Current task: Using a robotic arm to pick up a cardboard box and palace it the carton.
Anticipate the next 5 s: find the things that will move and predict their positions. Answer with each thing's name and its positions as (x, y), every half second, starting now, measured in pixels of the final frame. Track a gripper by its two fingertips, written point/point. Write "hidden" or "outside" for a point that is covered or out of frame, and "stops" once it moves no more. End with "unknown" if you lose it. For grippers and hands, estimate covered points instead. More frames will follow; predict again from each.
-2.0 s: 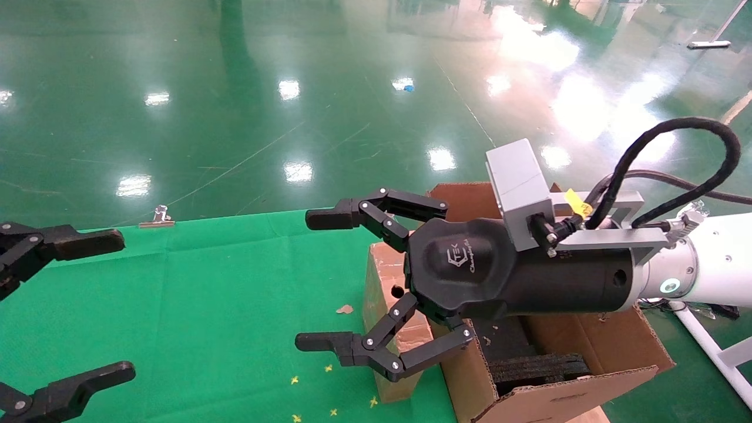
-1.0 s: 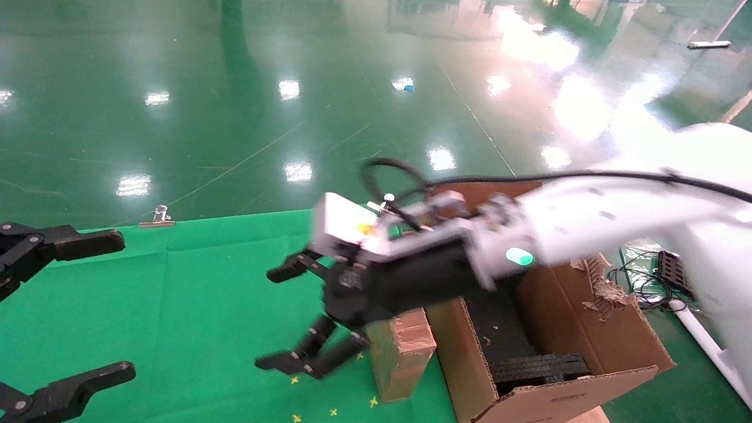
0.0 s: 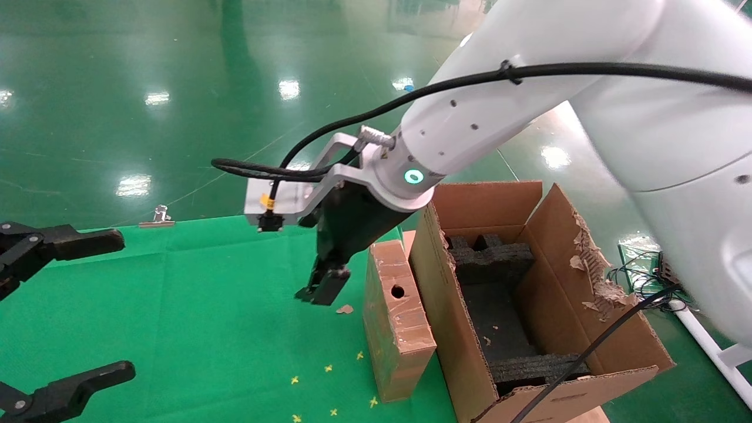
small taped cardboard box: (397, 322) (397, 322) (397, 322) (397, 322) (397, 322) (397, 321) (397, 319) (378, 217) (461, 140) (538, 190) (559, 267)
robot's left gripper: (66, 360)/(64, 244) (66, 360)/(64, 244) (66, 360)/(64, 244) (66, 360)/(64, 244) (66, 360)/(64, 244) (68, 358)/(65, 244) (78, 344)/(75, 252) (92, 317)/(89, 269) (95, 297)/(95, 285) stops
robot's right gripper: (300, 289)/(301, 232) (361, 289)/(358, 234) (377, 285)/(384, 234) (377, 267)/(417, 242) (378, 305)/(421, 284) (380, 320)/(421, 299) (389, 322)/(417, 307) (371, 238)/(384, 233) (462, 126)/(472, 124) (555, 204)/(565, 203) (572, 258)/(582, 257)

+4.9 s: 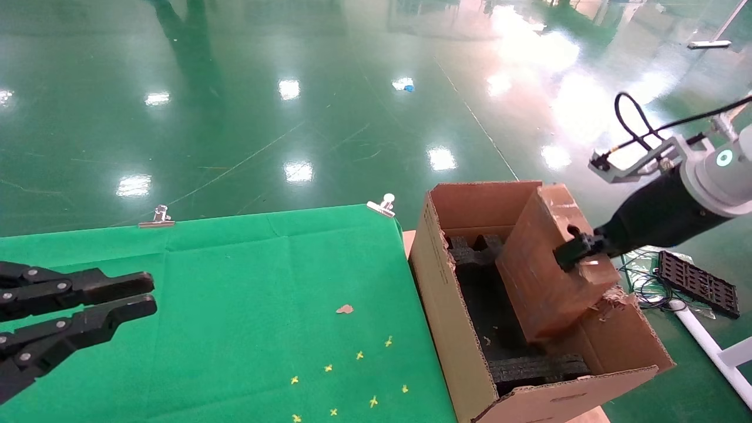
small taped cardboard box: (556, 264) (570, 276) (577, 289) (566, 302) (556, 309) (549, 315) (537, 319) (530, 320) stops
robot's left gripper: (95, 296)/(95, 286) (93, 313)/(91, 272) (80, 341)/(77, 253) (68, 358)/(65, 245) stops
robot's right gripper: (568, 251)/(577, 250) (591, 274)/(600, 273) (596, 283)/(605, 282) (573, 308)/(581, 307) (559, 317)/(566, 316) (561, 310)/(574, 308) (550, 283)/(577, 278) (524, 176)/(561, 165) (481, 150)/(517, 136) (392, 202)/(420, 181) (330, 240)/(351, 205)

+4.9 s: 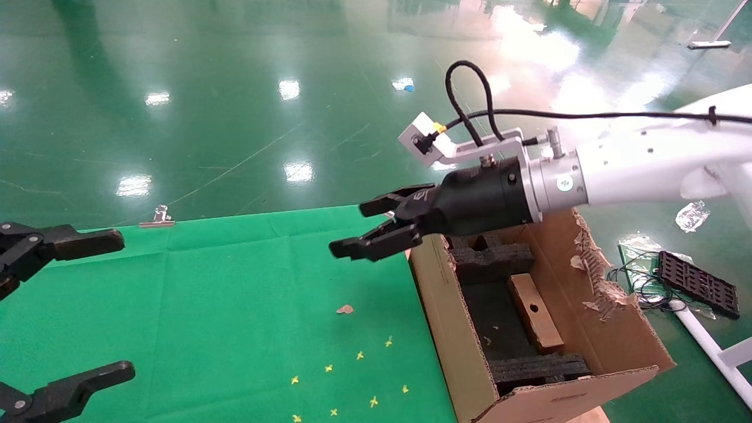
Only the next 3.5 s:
robot's right gripper: (340, 233)/(363, 201) (305, 266)/(320, 212) (304, 314)/(311, 221) (308, 330)/(312, 225) (307, 325)/(312, 224) stops

